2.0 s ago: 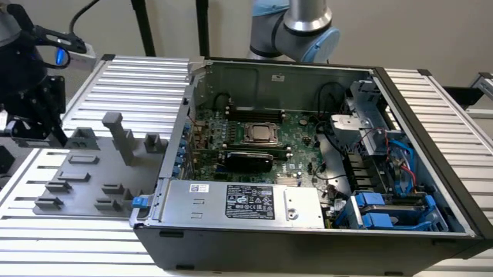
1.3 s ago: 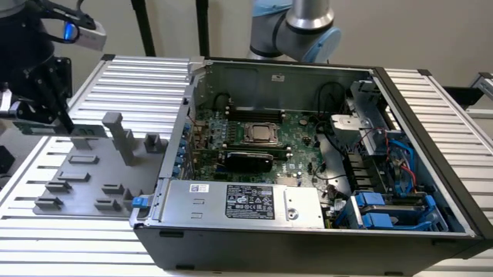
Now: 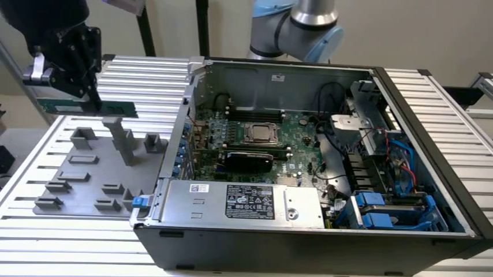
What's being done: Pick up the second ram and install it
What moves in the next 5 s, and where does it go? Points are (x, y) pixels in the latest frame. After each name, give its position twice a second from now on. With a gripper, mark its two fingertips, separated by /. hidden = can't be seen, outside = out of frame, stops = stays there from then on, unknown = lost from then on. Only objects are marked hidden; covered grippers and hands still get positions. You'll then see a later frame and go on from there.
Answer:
green RAM stick: (88, 108) (103, 106) (119, 105) (136, 105) (151, 106) (167, 106) (184, 106) (201, 106) (217, 106) (232, 107) (243, 106)
black robot gripper: (89, 108)/(92, 104) (104, 106)/(107, 102) (120, 105)/(123, 101) (136, 105)/(139, 101) (153, 105)/(155, 101) (170, 105)/(172, 101) (187, 105)/(189, 101) (204, 105)/(206, 101) (221, 105)/(223, 101) (236, 105)/(237, 102) (248, 105)/(248, 101)

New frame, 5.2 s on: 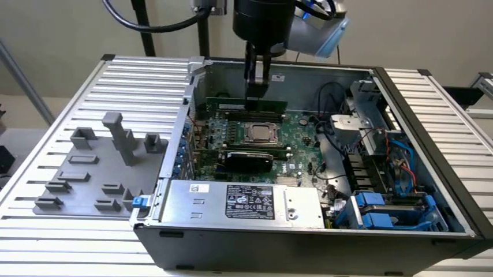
green RAM stick: (246, 106) (252, 104) (256, 103) (259, 101) (259, 101) (259, 102) (259, 103) (260, 103) stops
black robot gripper: (252, 105)/(253, 101) (258, 103)/(259, 99) (263, 101)/(263, 97) (265, 99)/(266, 95) (265, 100)/(266, 96) (265, 100)/(266, 97) (265, 101)/(266, 97) (265, 102)/(266, 98) stops

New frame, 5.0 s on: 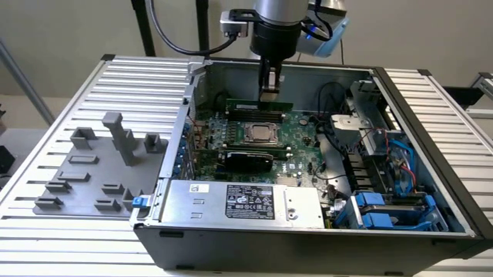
green RAM stick: (259, 107) (258, 111) (258, 115) (258, 119) (258, 122) (258, 125) (258, 129) (257, 132) (257, 135) (257, 139) (257, 142)
black robot gripper: (265, 105)/(266, 102) (265, 110)/(266, 107) (265, 114)/(265, 111) (264, 118)/(265, 114) (264, 121)/(265, 117) (264, 125)/(265, 121) (264, 128)/(264, 124) (263, 131)/(264, 127) (263, 134)/(264, 130) (263, 137)/(263, 134) (263, 141)/(263, 137)

